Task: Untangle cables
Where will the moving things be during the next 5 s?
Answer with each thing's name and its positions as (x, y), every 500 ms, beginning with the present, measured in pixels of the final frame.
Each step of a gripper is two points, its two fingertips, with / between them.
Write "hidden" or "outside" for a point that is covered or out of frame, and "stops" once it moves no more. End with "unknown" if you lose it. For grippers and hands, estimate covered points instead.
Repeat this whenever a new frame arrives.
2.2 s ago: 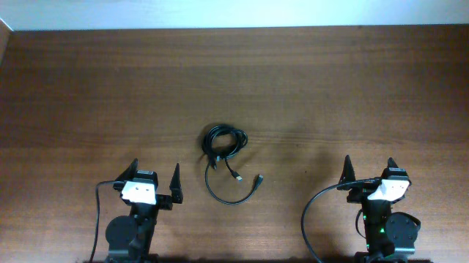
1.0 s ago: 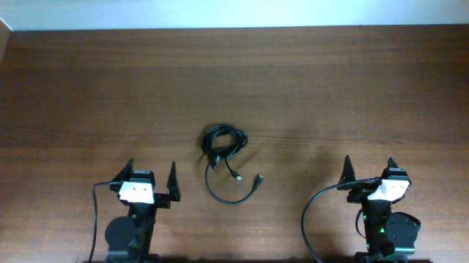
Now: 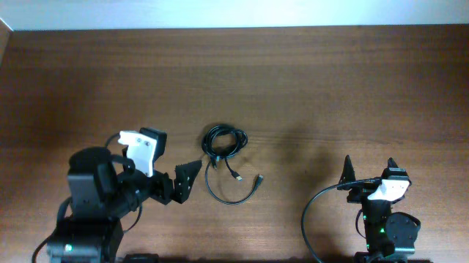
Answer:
black cable with dark plugs: (224, 144) (224, 144) (224, 144) (224, 145) (220, 147) (214, 158) (223, 185) (232, 193) (235, 194) (239, 197) (238, 193)
black cable with gold plugs: (225, 142) (225, 142) (225, 142) (225, 144) (222, 146) (217, 156) (226, 183) (234, 191) (238, 192) (242, 196) (241, 191)
black cable with silver plug: (228, 165) (228, 165) (228, 165) (227, 167) (219, 167) (205, 175) (211, 197) (219, 205) (222, 205) (226, 207) (226, 203)
robot's left gripper: (165, 148)/(200, 163) (177, 148)/(207, 153) (186, 144)/(217, 138) (197, 156)/(213, 145) (207, 155)/(207, 155) (198, 153)/(198, 153) (217, 179)/(218, 179) (220, 186)/(220, 186) (223, 180)/(223, 180) (225, 182)/(225, 182) (240, 174)/(240, 174)
robot's right gripper: (349, 156)/(388, 159) (349, 156)/(388, 159) (349, 156)/(388, 159) (349, 156)/(388, 159) (349, 156)/(388, 159) (349, 156)/(388, 159) (349, 156)/(388, 159) (349, 156)/(388, 159) (349, 156)/(388, 159) (301, 191)/(310, 181) (312, 171)/(319, 165)

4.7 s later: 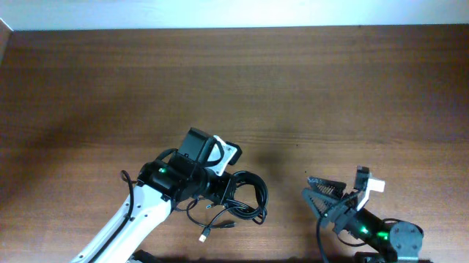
black cable with dark plugs: (240, 199) (236, 189) (231, 178) (226, 164) (227, 160) (229, 159) (231, 159) (233, 157) (228, 152) stops
black cable with gold plugs: (244, 197) (239, 187) (235, 177) (229, 162) (229, 159) (231, 158) (233, 158) (236, 157) (229, 150) stops
black cable with silver plug: (227, 207) (225, 199) (223, 191) (220, 180) (219, 177) (220, 178) (220, 178) (219, 173) (215, 168) (215, 164) (219, 161)
robot's left gripper: (234, 187)/(234, 187) (232, 166)/(232, 166) (226, 162)/(226, 162) (224, 160)/(224, 160) (205, 152)/(213, 151) (193, 132)/(219, 136) (215, 133)/(229, 146) (230, 143)/(231, 143) (212, 137)/(213, 137) (211, 144)/(212, 144) (224, 151)/(225, 151)
robot's right gripper: (305, 189)/(309, 179) (309, 154)/(321, 157) (250, 173)/(271, 161) (248, 177)/(249, 177) (255, 201)/(257, 197) (247, 193)/(259, 186) (266, 185)/(285, 180) (267, 184)/(287, 179) (236, 162)/(252, 163) (230, 132)/(239, 147) (239, 130)/(239, 130)

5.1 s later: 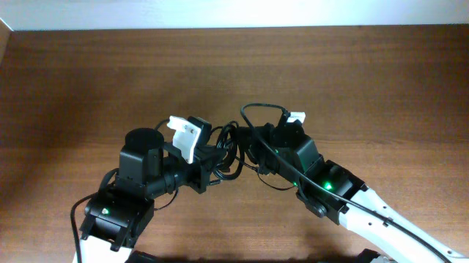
black cable with dark plugs: (229, 151) (207, 140) (250, 152) (255, 150) (243, 143) (249, 150) (251, 150) (258, 159) (282, 179) (295, 205) (291, 187)
black cable with gold plugs: (229, 150) (207, 139) (249, 150) (254, 148) (245, 143) (249, 150) (250, 148) (265, 158) (287, 179) (298, 205) (292, 187)
black cable with silver plug: (219, 161) (201, 150) (243, 161) (253, 160) (240, 157) (248, 169) (250, 172) (249, 180) (268, 191) (296, 214) (294, 197)
robot's left gripper: (224, 151)/(225, 151) (197, 136)/(197, 136) (241, 144)/(241, 144) (235, 147)/(236, 148) (221, 138)/(222, 138) (237, 151)/(237, 151) (244, 167)/(244, 168) (240, 157)/(240, 157) (221, 155)/(223, 156) (207, 149)/(221, 153) (253, 202)/(281, 210)
robot's right gripper: (238, 131)/(238, 131) (289, 147)/(289, 147) (250, 146)/(258, 148) (248, 145)/(248, 145) (264, 186)/(266, 181) (248, 154)/(257, 153) (243, 139)/(244, 139) (274, 183)/(274, 183) (294, 179)/(294, 179) (297, 162)/(302, 162) (334, 179)/(359, 179)

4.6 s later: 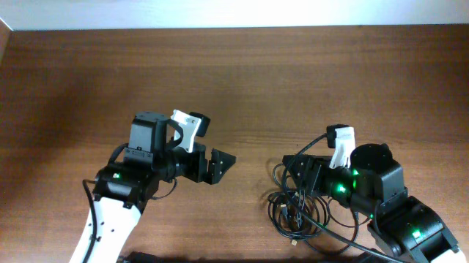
black cable with dark plugs: (298, 210) (289, 181) (280, 153) (276, 147) (264, 160) (264, 156) (276, 133) (285, 129) (288, 150) (287, 164) (272, 152)
black cable with gold plugs: (299, 210) (291, 181) (282, 151) (278, 144) (269, 157) (270, 153) (280, 131) (289, 128) (295, 147) (295, 158) (277, 149)
black cable with silver plug: (302, 219) (292, 192) (281, 165) (277, 162) (264, 172) (268, 169) (285, 148) (294, 154) (299, 177) (293, 187) (282, 174)
robot's left gripper: (205, 149)/(234, 159) (256, 217)/(287, 222) (249, 157)/(249, 157) (244, 163)/(244, 163) (246, 170)/(246, 170) (235, 161)/(235, 162) (247, 138)/(247, 138) (262, 149)/(262, 149) (246, 158)/(247, 158) (259, 180)/(259, 180) (247, 153)/(247, 153)
robot's right gripper: (285, 158)/(299, 159) (337, 181)/(362, 182) (338, 191)/(365, 193) (291, 166)/(306, 161) (262, 148)/(262, 148) (355, 125)/(376, 127) (297, 173)/(312, 164) (287, 127)/(296, 127) (323, 149)/(323, 149) (360, 143)/(383, 150) (295, 159)/(309, 153)

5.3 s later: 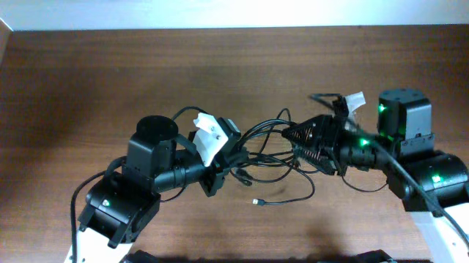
black cable with dark plugs: (270, 148) (281, 142) (267, 151) (269, 160) (276, 174) (261, 161) (240, 141) (224, 125) (222, 130) (222, 137) (210, 130)
black cable with gold plugs: (277, 145) (287, 140) (277, 143) (290, 144) (303, 148) (283, 148) (256, 146) (234, 148) (241, 154) (252, 153) (255, 150)
black cable with silver plug: (282, 172) (288, 163) (280, 166) (277, 169) (279, 181) (264, 177) (245, 167) (233, 162) (248, 165) (263, 163) (270, 164)
robot's left gripper: (247, 152)/(247, 152) (259, 155)/(259, 155) (229, 128)/(259, 153) (246, 152)/(260, 203) (278, 128)/(289, 167) (310, 162)/(310, 174) (273, 126)/(273, 126) (246, 83)/(246, 83) (221, 67)/(221, 67) (215, 78)/(215, 78) (191, 73)/(191, 73)
robot's right gripper: (284, 133)/(292, 148) (282, 118)/(286, 141) (280, 130)/(280, 131) (345, 102)/(345, 102) (333, 107)/(334, 107) (334, 100)/(334, 100) (340, 113)/(366, 127) (260, 155)/(282, 130) (252, 146)/(267, 130) (259, 82)/(285, 82) (292, 110)/(317, 113)

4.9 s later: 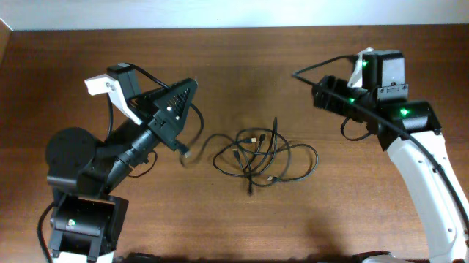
black cable with dark plugs: (221, 142) (162, 86) (121, 56) (105, 65) (90, 74) (89, 81) stops
black cable with gold plugs: (261, 153) (233, 140) (215, 132) (213, 132) (211, 132) (211, 132) (211, 132) (212, 133) (218, 134) (224, 115) (175, 102)
black cable with silver plug: (274, 161) (255, 172) (244, 179) (244, 179) (244, 179) (244, 179) (244, 179) (244, 179) (244, 179) (245, 176) (237, 169)
robot's left gripper: (193, 82)/(193, 82) outside outside outside (83, 14)/(83, 14) (52, 5)/outside (183, 70)/(222, 72) (178, 110)/(220, 106) (201, 175)/(221, 158) (193, 113)/(193, 113) (65, 25)/(65, 25)
robot's right gripper: (311, 90)/(336, 98) (273, 138)/(307, 135) (262, 153)/(293, 150) (261, 156)/(292, 153) (262, 158)/(292, 155) (264, 164)/(295, 161) (317, 205)/(354, 194) (330, 217)/(369, 207) (330, 215)/(369, 206) stops

